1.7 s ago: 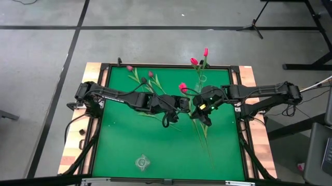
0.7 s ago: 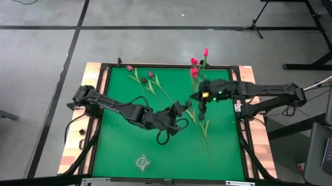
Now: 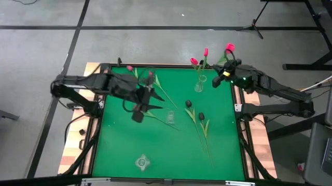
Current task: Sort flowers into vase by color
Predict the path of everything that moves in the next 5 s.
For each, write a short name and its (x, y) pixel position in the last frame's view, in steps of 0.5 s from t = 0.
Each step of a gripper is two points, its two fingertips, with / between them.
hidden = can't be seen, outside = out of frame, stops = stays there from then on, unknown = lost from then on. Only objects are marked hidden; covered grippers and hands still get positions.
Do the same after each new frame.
bright pink tulip: (224, 59) (219, 61) (214, 62) (209, 66) (208, 69) (210, 70) stops
robot's left gripper: (163, 102)/(161, 108) (150, 99)/(148, 105) (147, 98)/(145, 104) (147, 90)/(147, 96) (147, 85)/(147, 91) (147, 82)/(148, 87) (133, 72)/(137, 73) (134, 76)/(138, 76) (135, 75)/(138, 75) (132, 73)/(136, 73) (133, 73)/(136, 72)
robot's right gripper: (214, 66)/(214, 66) (210, 66)/(210, 66) (206, 70)/(206, 69) (203, 75)/(205, 72) (205, 76)/(211, 70) (215, 76)/(222, 71) stops

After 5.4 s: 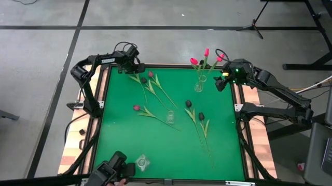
mauve tulip: (137, 82) (137, 81) (135, 82) (137, 73) (137, 76) (136, 80) (136, 82) (135, 82) (135, 82) (134, 80) (133, 79)
robot's left gripper: (134, 73)/(138, 73) (135, 72)/(136, 72) (137, 73)/(137, 73) (135, 58)/(135, 58) (134, 59)/(134, 59) (136, 70)/(136, 71) (131, 71)/(135, 72) (132, 72)/(136, 72) (134, 75)/(138, 75) (134, 76)/(137, 76) (135, 76)/(135, 76)
robot's right gripper: (214, 78)/(221, 72) (214, 78)/(220, 72) (214, 78)/(220, 72) (214, 78)/(220, 72) (214, 78)/(220, 72) (209, 80)/(214, 75) (210, 84)/(216, 79) stops

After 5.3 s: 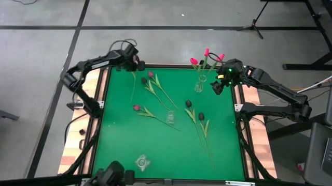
mauve tulip: (132, 78) (137, 53) (159, 77) (163, 88) (164, 94) (165, 96) (165, 97) (162, 97) (160, 98) stops
robot's left gripper: (136, 69)/(136, 69) (140, 53)/(140, 53) (164, 80)/(164, 80) (160, 88)/(160, 88) (167, 93)/(167, 93) (168, 96)/(169, 98) (165, 97)/(167, 101) (151, 94)/(154, 97) (147, 95)/(150, 98) (141, 88)/(144, 91) (139, 88)/(142, 91)
robot's right gripper: (211, 84)/(216, 78) (211, 81)/(217, 75) (211, 81)/(216, 75) (211, 81)/(217, 75) (211, 81)/(217, 76) (211, 82)/(217, 76) (211, 82)/(217, 76) (211, 83)/(216, 77) (205, 91)/(208, 85) (179, 94)/(184, 87) (170, 95)/(174, 89)

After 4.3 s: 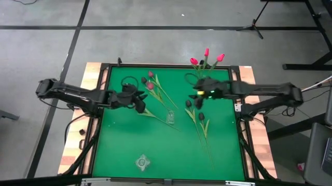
mauve tulip: (160, 87) (160, 87) (160, 87) (160, 88) (160, 88) (160, 84) (159, 61) (153, 65) (147, 78) (143, 84) (140, 87)
robot's left gripper: (145, 92)/(147, 95) (140, 88)/(142, 91) (139, 88)/(142, 91) (139, 89)/(141, 92) (139, 89)/(141, 92) (139, 89)/(142, 91) (134, 82)/(136, 84) (149, 88)/(149, 92) (155, 93)/(156, 97) (155, 92)/(155, 96) (154, 92)/(154, 93)
robot's right gripper: (189, 94)/(193, 87) (175, 92)/(179, 86) (168, 97)/(172, 91) (166, 99)/(170, 93) (169, 95)/(170, 94) (170, 92)/(170, 92) (172, 74)/(172, 74) (167, 82)/(167, 82) (161, 96)/(161, 96) (157, 98)/(157, 98) (157, 99)/(157, 99)

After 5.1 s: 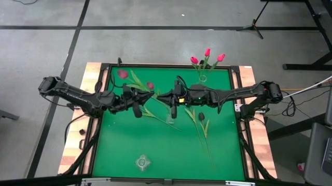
mauve tulip: (140, 87) (136, 97) (151, 105) (156, 107) (160, 107) (162, 108) (164, 108) (164, 108) (164, 108) (163, 108) (161, 104)
robot's left gripper: (154, 92)/(154, 92) (149, 101)/(149, 101) (162, 106)/(162, 106) (167, 108)/(167, 108) (168, 109)/(168, 109) (168, 111)/(169, 114) (151, 106)/(154, 110) (137, 103)/(140, 106) (140, 107)/(142, 112) (145, 107)/(145, 111) (145, 111)/(145, 115)
robot's right gripper: (157, 99)/(157, 98) (186, 87)/(186, 84) (198, 83)/(198, 79) (197, 84)/(197, 81) (197, 84)/(197, 81) (196, 85)/(197, 81) (196, 86)/(197, 83) (192, 96)/(193, 93) (186, 112)/(186, 109) stops

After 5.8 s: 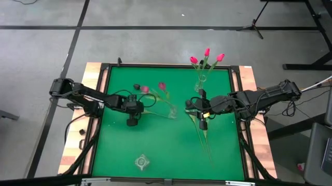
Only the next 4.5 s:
mauve tulip: (148, 112) (145, 117) (144, 121) (146, 119) (146, 119) (146, 118) (146, 118) (146, 118) (147, 112) (151, 95)
robot's left gripper: (139, 111)/(139, 111) (137, 117)/(137, 117) (136, 121)/(136, 121) (141, 119)/(141, 119) (141, 118)/(141, 118) (140, 118)/(140, 118) (141, 118)/(141, 118) (141, 117)/(141, 117) (141, 113)/(142, 116) (132, 105)/(133, 110)
robot's right gripper: (186, 113)/(186, 110) (185, 113)/(185, 110) (185, 113)/(185, 110) (178, 123)/(177, 115) (164, 124)/(164, 115) (160, 122)/(159, 114) (159, 120)/(159, 114) (159, 117)/(158, 116) (159, 112)/(159, 112) (166, 101)/(166, 101)

